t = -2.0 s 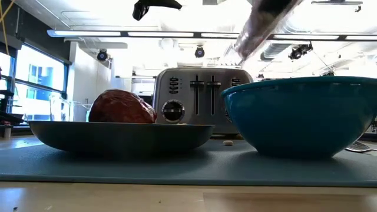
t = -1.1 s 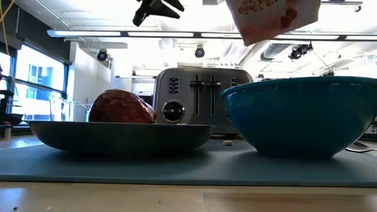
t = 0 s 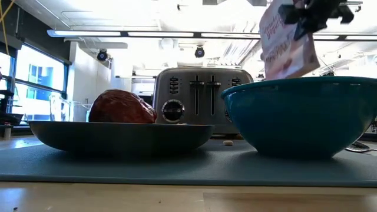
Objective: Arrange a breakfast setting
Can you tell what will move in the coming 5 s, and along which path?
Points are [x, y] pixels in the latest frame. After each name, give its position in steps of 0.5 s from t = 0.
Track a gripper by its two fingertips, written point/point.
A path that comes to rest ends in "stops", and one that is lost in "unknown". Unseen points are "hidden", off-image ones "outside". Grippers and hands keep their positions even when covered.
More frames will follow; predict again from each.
pink and white cereal bag: [288, 37] [286, 64] [284, 79] [282, 86] [282, 88] [282, 88] [281, 88] [277, 88] stops
robot's left gripper: outside outside outside [133, 16]/[136, 12] [124, 35]/[125, 31] [115, 52]/[115, 48] [110, 63]/[110, 59] [109, 68]/[108, 64] [108, 67]/[107, 62] [108, 76]/[107, 72] [108, 77]/[108, 73]
robot's right gripper: [294, 41]/[294, 41] [291, 72]/[291, 72] [296, 94]/[296, 94] [292, 102]/[292, 102] [292, 107]/[295, 108] [289, 111]/[301, 112] [296, 97]/[309, 96] [281, 59]/[292, 58] [297, 7]/[306, 12] [318, 9]/[325, 16] [308, 40]/[314, 47]

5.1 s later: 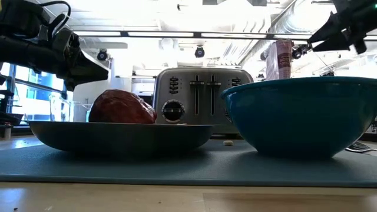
robot's left gripper: [108, 77]/[108, 73] [108, 76]/[108, 73] [108, 76]/[108, 73] [108, 76]/[108, 73] [108, 76]/[108, 73] [108, 76]/[108, 73] [108, 76]/[108, 73] [103, 52]/[102, 47] [99, 43]/[96, 37] stops
robot's right gripper: [306, 43]/[311, 50] [303, 33]/[302, 44] [302, 37]/[296, 51] [303, 40]/[294, 54] [303, 41]/[294, 53] [303, 40]/[294, 55] [297, 44]/[290, 58] [294, 47]/[288, 60] stops

